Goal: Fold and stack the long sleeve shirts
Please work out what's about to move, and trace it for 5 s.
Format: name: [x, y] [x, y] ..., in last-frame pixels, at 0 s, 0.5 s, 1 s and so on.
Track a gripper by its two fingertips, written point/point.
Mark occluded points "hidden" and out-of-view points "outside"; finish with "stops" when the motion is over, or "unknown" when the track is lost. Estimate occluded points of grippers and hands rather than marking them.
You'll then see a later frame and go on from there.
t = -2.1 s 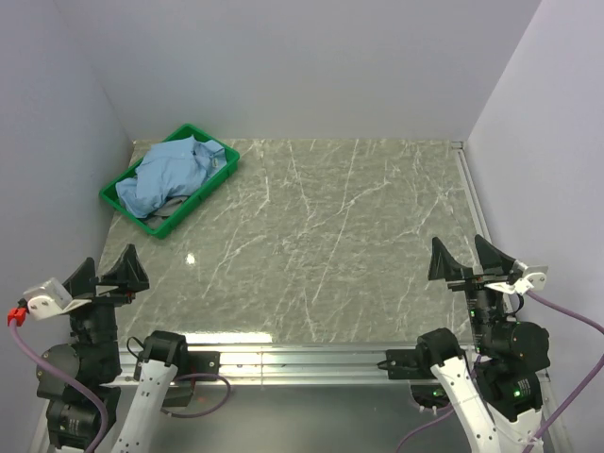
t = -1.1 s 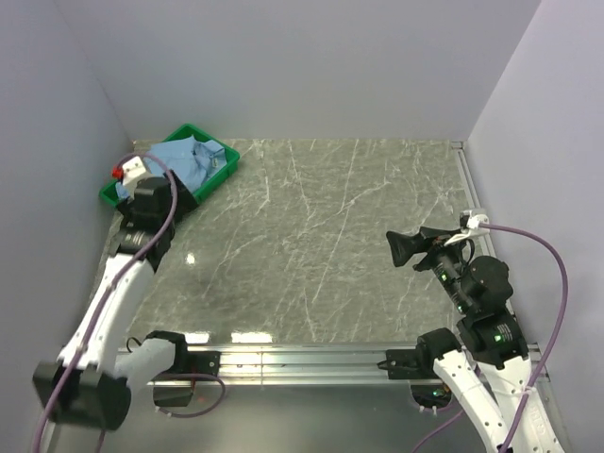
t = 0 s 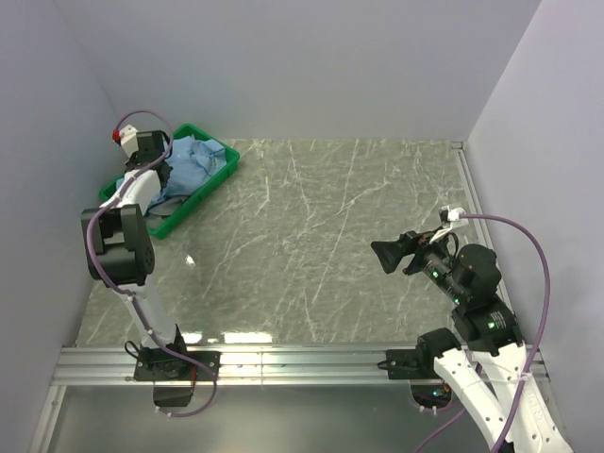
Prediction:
light blue long sleeve shirt: [176, 172] [173, 130] [227, 115] [274, 185] [263, 248] [263, 248] [264, 246] [293, 217] [334, 191] [343, 226] [343, 226]
robot's left gripper: [155, 175]/[155, 175] [134, 96]/[134, 96] [232, 64]/[232, 64] [229, 205]/[249, 203] [212, 232]/[239, 225] [218, 234]/[247, 229] [211, 234]/[240, 228] [199, 229]/[228, 220] [197, 219]/[224, 207] [221, 226]/[246, 215] [234, 208]/[263, 204]
robot's right gripper: [373, 241]/[398, 235] [372, 243]/[397, 236] [374, 243]/[398, 236] [372, 241]/[398, 236] [342, 249]/[364, 249] [321, 273]/[338, 275] [325, 276]/[325, 276] [374, 140]/[374, 140] [323, 231]/[323, 231] [331, 283]/[355, 269] [373, 223]/[392, 240]

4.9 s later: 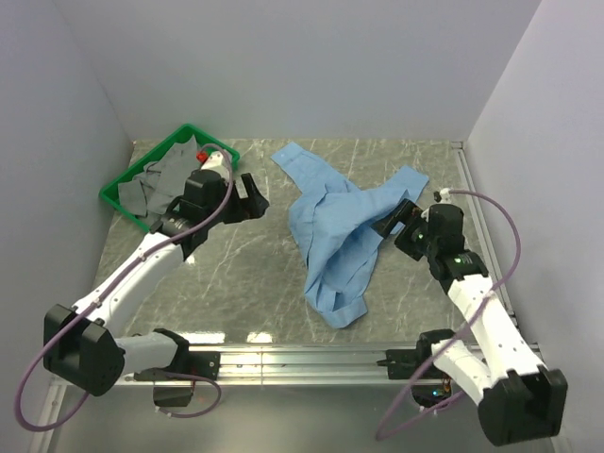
light blue long sleeve shirt: [343, 226] [343, 226] [357, 213] [346, 226] [345, 226] [344, 226] [343, 226] [343, 226] [342, 226] [339, 224] [331, 223]
robot's left gripper: [238, 208]/[267, 203] [204, 226]/[236, 222] [186, 222]/[219, 215] [170, 222]/[202, 211] [206, 218]/[238, 216] [280, 244]/[306, 263] [313, 252]/[338, 269] [305, 255]/[327, 267] [302, 249]/[303, 249] [261, 198]/[261, 198] [222, 206]/[228, 204]
robot's right gripper: [373, 225]/[394, 240] [368, 207]/[378, 220] [368, 147]/[368, 147] [251, 254]/[265, 245] [331, 207]/[358, 205] [366, 234]/[386, 244] [369, 245]/[389, 256] [368, 267]/[387, 277] [374, 277]/[376, 279] stops

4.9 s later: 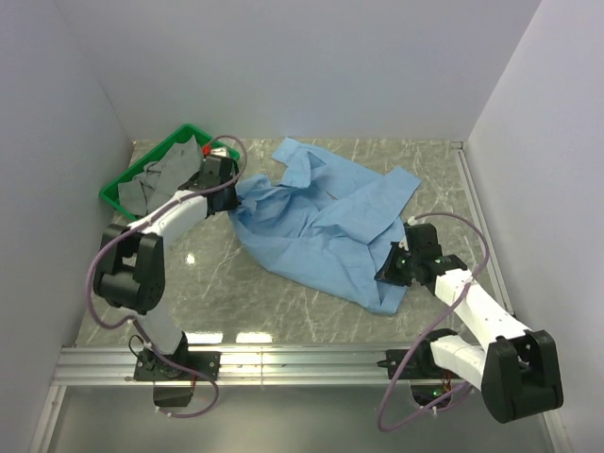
light blue long sleeve shirt: [332, 224] [326, 222] [323, 221] [323, 221] [323, 221] [320, 221] [315, 225] [309, 240] [308, 246] stops
robot's left gripper: [230, 203]/[232, 203] [186, 207]/[215, 196] [175, 223]/[206, 211] [174, 223]/[205, 212] [175, 224]/[205, 212] [175, 224]/[205, 212] [173, 224]/[204, 212] [175, 222]/[205, 211] [213, 210]/[242, 204] [228, 216]/[255, 210] [224, 243]/[250, 234]
robot's right gripper: [376, 277]/[376, 277] [380, 233]/[398, 245] [383, 222]/[394, 237] [376, 213]/[381, 221] [374, 219]/[381, 230] [375, 222]/[375, 222] [300, 235]/[300, 235] [278, 309]/[288, 296] [379, 222]/[399, 231] [400, 233]/[414, 246] [395, 221]/[408, 231]

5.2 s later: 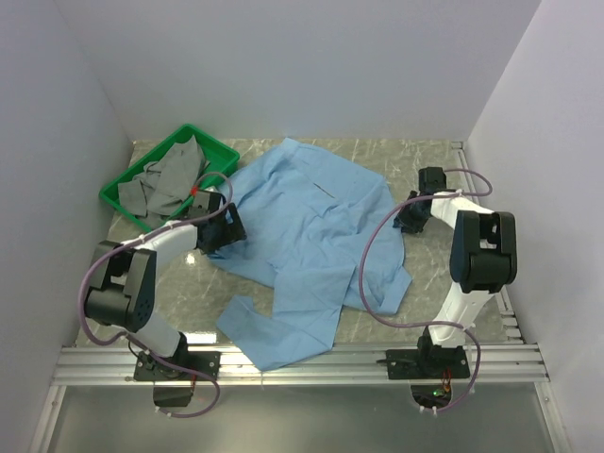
light blue long sleeve shirt: [309, 246] [320, 246] [327, 245] [327, 245] [327, 245] [320, 247] [314, 248] stops
robot's left gripper: [219, 247]/[244, 237] [222, 255]/[246, 243] [227, 241]/[252, 229] [233, 223]/[259, 215] [231, 239]/[258, 232] [221, 251]/[249, 243] [215, 257]/[244, 249] [208, 259]/[237, 252] stops
robot's right gripper: [395, 226]/[401, 229] [430, 212]/[430, 212] [429, 204]/[443, 215] [419, 189]/[433, 198] [413, 195]/[429, 202] [409, 207]/[416, 210] [413, 194]/[413, 194] [393, 258]/[400, 260] [401, 174]/[418, 184] [383, 187]/[401, 191] [359, 192]/[378, 188]

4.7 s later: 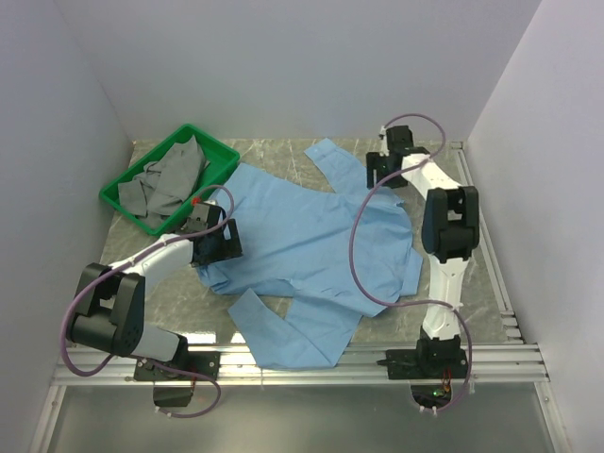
robot's right gripper: [370, 188]/[390, 187] [359, 193]/[376, 188] [367, 187]/[367, 187] [370, 166]/[370, 166] [366, 112]/[386, 109] [334, 180]/[357, 171] [339, 193]/[355, 180] [349, 186]/[352, 184] [354, 157]/[354, 157] [364, 113]/[364, 113] [352, 137]/[369, 129]

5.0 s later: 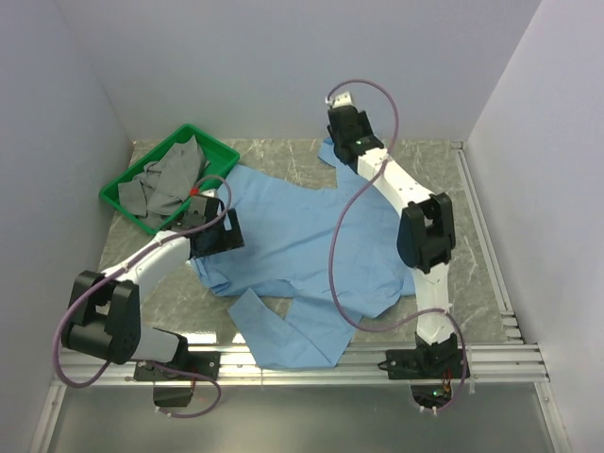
light blue long sleeve shirt: [312, 249] [311, 249] [311, 249] [323, 245] [326, 243] [326, 243] [327, 247] stops
robot's left gripper: [212, 251]/[241, 244] [221, 217]/[250, 209] [238, 214]/[265, 207] [254, 200]/[279, 192] [263, 186]/[286, 177] [242, 203]/[269, 193] [202, 251]/[228, 237] [208, 241]/[236, 229] [206, 270]/[231, 256] [225, 239]/[254, 232] [297, 242]/[321, 250]
robot's right gripper: [352, 146]/[370, 139] [370, 207]/[387, 214] [384, 219]/[396, 233] [414, 207]/[425, 224] [427, 199]/[441, 216] [377, 239]/[393, 252] [405, 257]/[418, 273] [404, 246]/[419, 261] [396, 265]/[411, 281] [393, 212]/[409, 224] [361, 181]/[373, 190]

